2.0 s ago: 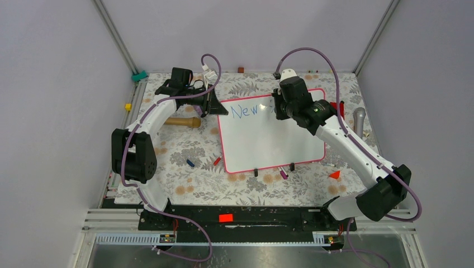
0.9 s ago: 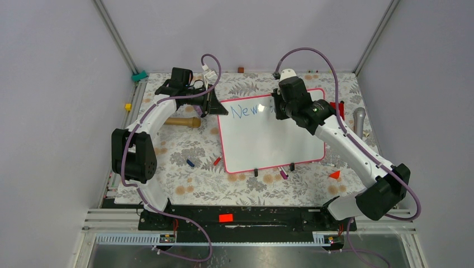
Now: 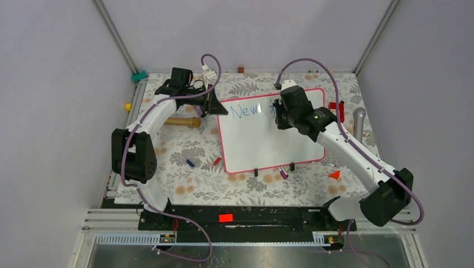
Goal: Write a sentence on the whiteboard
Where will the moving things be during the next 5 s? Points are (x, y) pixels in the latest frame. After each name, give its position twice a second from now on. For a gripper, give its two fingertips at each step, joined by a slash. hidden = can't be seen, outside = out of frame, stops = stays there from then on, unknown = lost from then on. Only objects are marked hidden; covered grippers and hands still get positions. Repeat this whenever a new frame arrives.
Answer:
white marker with blue ink: (279, 116) (277, 114) (284, 110) (284, 107) (284, 106) (284, 107) (286, 109) (285, 105) (287, 108) (291, 108) (294, 108)
robot's right gripper: (277, 120)/(279, 120) (276, 118)/(277, 118) (281, 112)/(283, 111) (283, 110)/(284, 110) (283, 108)/(284, 108) (281, 111)/(283, 111) (287, 112)/(289, 111) (284, 108)/(286, 107) (284, 109)/(285, 109) (290, 109)/(292, 109) (293, 109)/(294, 109)

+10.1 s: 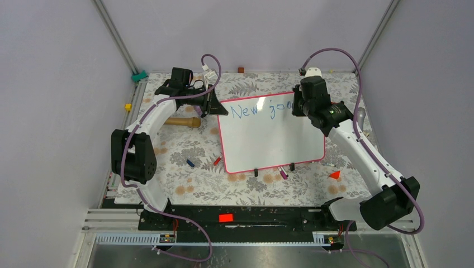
white marker with blue ink: (296, 104) (295, 109) (295, 112) (302, 110) (305, 108) (305, 104) (305, 101) (305, 102) (307, 104) (307, 107) (307, 110)
robot's right gripper: (294, 105)/(296, 105) (295, 112)/(297, 112) (290, 116)/(291, 116) (294, 113)/(296, 113) (301, 110)/(302, 110) (304, 104)/(305, 105) (303, 103)/(305, 103) (301, 103)/(302, 103) (306, 105)/(307, 105) (305, 111)/(307, 111) (304, 109)/(306, 109)

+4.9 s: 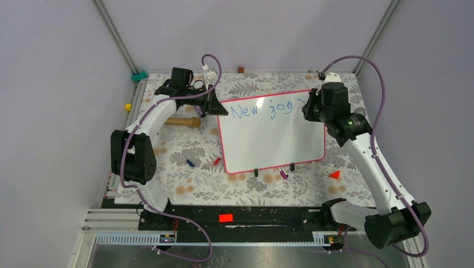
white marker with blue ink: (307, 109) (308, 115) (311, 111) (303, 113) (307, 111) (303, 83) (295, 88) (287, 98) (284, 103) (282, 108) (281, 114)
robot's right gripper: (304, 109)/(306, 109) (306, 113)/(307, 113) (309, 110)/(310, 110) (307, 111)/(308, 111) (302, 113)/(304, 113) (298, 85)/(300, 86) (301, 77)/(302, 77) (285, 98)/(286, 98) (280, 104)/(282, 104) (279, 106)/(281, 106) (277, 111)/(279, 111)

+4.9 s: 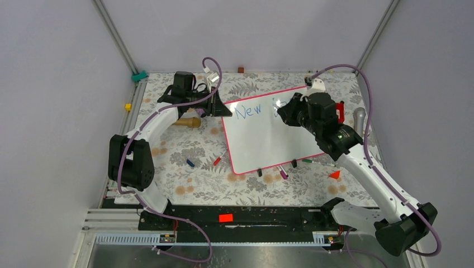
white marker with blue ink: (281, 112) (274, 128) (266, 142) (259, 139) (254, 136) (252, 134) stops
robot's right gripper: (279, 110)/(281, 110) (271, 126)/(273, 125) (262, 143)/(263, 143) (256, 136)/(258, 135) stops

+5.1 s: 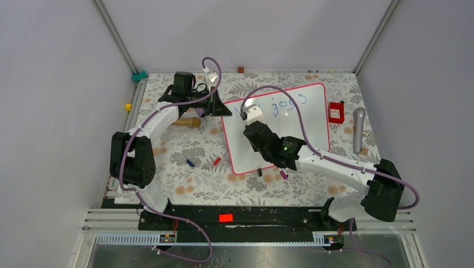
white marker with blue ink: (250, 133) (251, 134) (256, 138) (262, 144) (264, 144) (262, 142) (263, 139) (261, 137) (262, 134) stops
robot's right gripper: (256, 136)/(257, 135) (256, 137)/(257, 136) (257, 140)/(258, 140) (260, 145)/(261, 144) (264, 144)/(266, 143) (262, 143)/(264, 142) (262, 140)/(264, 139) (259, 137)/(261, 137) (260, 134)/(262, 133) stops

